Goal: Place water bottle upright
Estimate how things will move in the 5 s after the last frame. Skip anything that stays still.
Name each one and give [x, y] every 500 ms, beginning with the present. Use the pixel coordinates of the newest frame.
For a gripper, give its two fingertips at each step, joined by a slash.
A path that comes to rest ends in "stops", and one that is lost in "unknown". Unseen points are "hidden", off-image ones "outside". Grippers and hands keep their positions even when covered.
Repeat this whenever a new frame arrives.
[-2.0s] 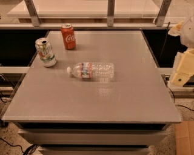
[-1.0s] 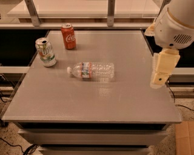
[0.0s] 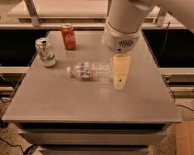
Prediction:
clear plastic water bottle: [92, 71] [92, 71] [92, 71] [92, 71] [92, 71] [92, 71] [92, 71] [92, 69] [91, 67] [91, 64] [90, 61]
robot gripper with yellow fingers: [119, 88]/[114, 77] [109, 84]/[103, 73] [99, 81]/[92, 69] [90, 82]/[84, 69] [85, 83]/[80, 70] [86, 84]/[84, 69] [88, 84]/[87, 70] [89, 80]/[88, 67] [90, 75]/[89, 64] [90, 72]/[89, 61] [90, 69]/[89, 58]

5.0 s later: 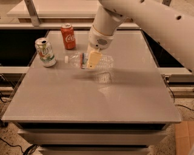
clear plastic water bottle: [90, 61] [88, 58] [84, 56] [81, 56] [77, 57] [75, 57] [73, 58] [76, 59] [79, 60] [80, 60] [81, 60]
robot gripper with yellow fingers: [90, 69]/[89, 58] [87, 66]/[86, 55] [83, 63]/[82, 53] [79, 62]/[79, 52] [75, 63]/[75, 52] [73, 63]/[74, 52] [71, 64]/[72, 52] [74, 66]/[75, 53] [76, 67]/[79, 54] [77, 68]/[80, 55] [78, 68]/[81, 55]

